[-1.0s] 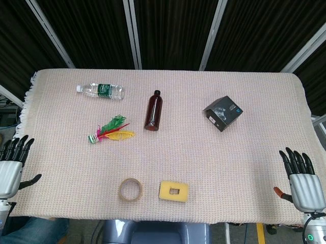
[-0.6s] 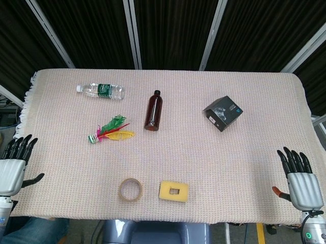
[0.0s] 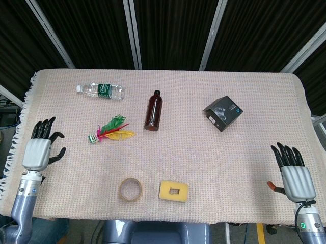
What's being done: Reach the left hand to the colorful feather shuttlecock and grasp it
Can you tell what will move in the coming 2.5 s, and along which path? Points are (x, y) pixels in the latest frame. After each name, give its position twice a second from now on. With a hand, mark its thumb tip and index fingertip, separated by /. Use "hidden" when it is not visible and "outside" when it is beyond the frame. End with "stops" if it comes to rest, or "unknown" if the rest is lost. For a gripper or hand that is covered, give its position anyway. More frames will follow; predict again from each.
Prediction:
colorful feather shuttlecock: (112, 131) (112, 131) (112, 131) (112, 131) (111, 131) (98, 134)
left hand: (65, 148)/(64, 137) (86, 136)/(85, 126) (103, 134)/(103, 123) (121, 135)/(122, 124) (122, 130)/(122, 127) (108, 134)/(107, 131)
right hand: (268, 182)/(271, 146) (267, 178)/(271, 142) (267, 177)/(270, 141) (271, 178)/(275, 141) stops

